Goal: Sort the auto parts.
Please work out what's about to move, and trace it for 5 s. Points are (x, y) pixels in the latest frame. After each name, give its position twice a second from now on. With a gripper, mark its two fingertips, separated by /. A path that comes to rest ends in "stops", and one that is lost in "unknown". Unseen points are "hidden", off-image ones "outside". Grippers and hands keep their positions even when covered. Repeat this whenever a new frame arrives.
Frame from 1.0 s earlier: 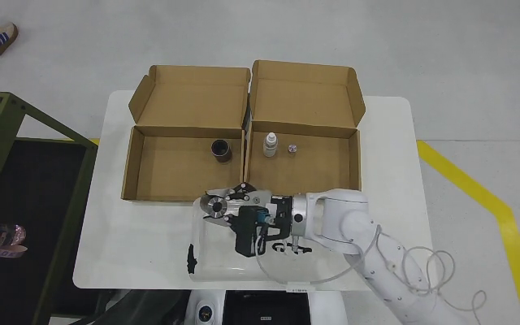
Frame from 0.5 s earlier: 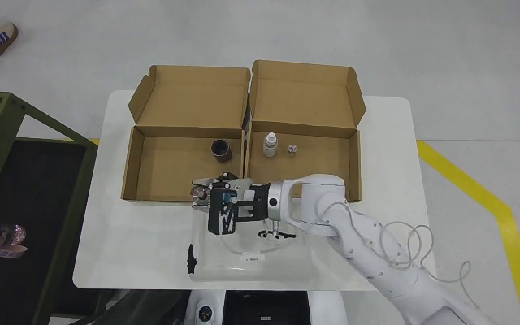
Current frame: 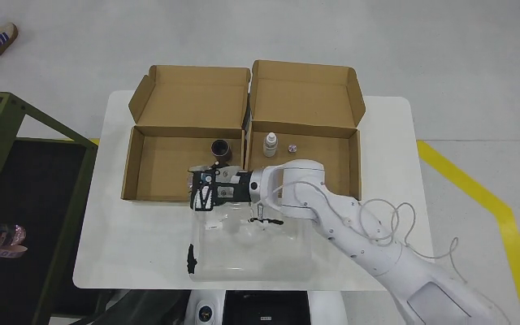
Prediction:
silver metal bushing: (196, 181) hidden hidden hidden hidden hidden hidden hidden hidden (220, 175) (220, 175)
robot's right gripper: (191, 190)/(193, 172) (196, 182)/(198, 166) (202, 179)/(205, 164) (209, 179)/(211, 165) (212, 181)/(214, 167) (212, 185)/(214, 164) (196, 187)/(197, 163) (190, 189)/(193, 159) (217, 182)/(227, 150) (264, 179)/(289, 140) (315, 176)/(351, 145)

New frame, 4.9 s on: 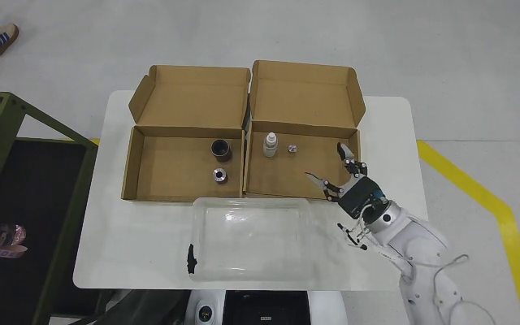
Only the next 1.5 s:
robot's right gripper: (305, 175)/(338, 143) (352, 184)/(399, 157) (367, 191)/(425, 163) (370, 191)/(427, 163)

